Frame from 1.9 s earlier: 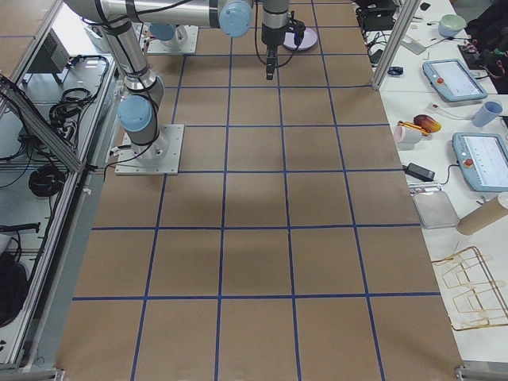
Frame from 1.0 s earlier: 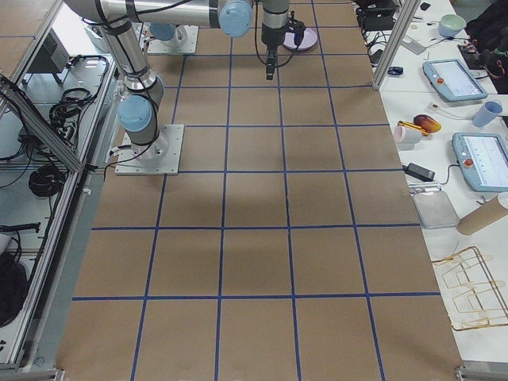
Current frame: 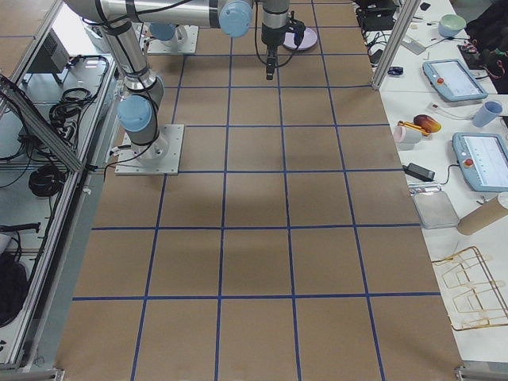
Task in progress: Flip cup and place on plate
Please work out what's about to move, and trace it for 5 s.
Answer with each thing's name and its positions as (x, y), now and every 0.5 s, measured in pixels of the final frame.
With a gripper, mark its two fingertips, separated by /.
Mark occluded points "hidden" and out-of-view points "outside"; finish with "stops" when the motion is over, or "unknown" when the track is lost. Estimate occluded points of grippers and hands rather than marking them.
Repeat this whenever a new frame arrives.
robot's left gripper: outside outside outside outside outside outside outside outside (236, 4)/(239, 2) (235, 10)/(239, 6) (236, 12)/(240, 8)

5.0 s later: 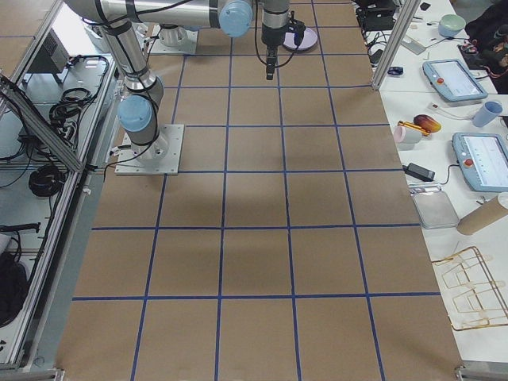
mint green cup: hidden hidden hidden hidden hidden hidden hidden hidden (299, 13) (299, 18) (299, 25)
robot's left gripper: (236, 12)/(240, 9) (240, 8)/(241, 7) outside outside outside outside outside (287, 0)/(288, 1) (292, 11)/(293, 12) (295, 22)/(296, 23) (294, 26)/(294, 27)

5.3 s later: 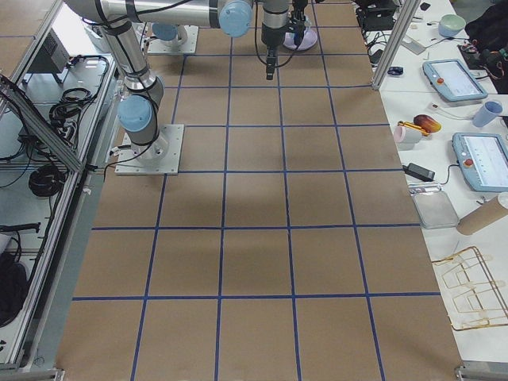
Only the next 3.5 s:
robot's left gripper: (293, 28)/(293, 29) (294, 29)/(295, 31) (293, 20)/(297, 29) (291, 4)/(295, 13) outside/(287, 0) outside outside outside

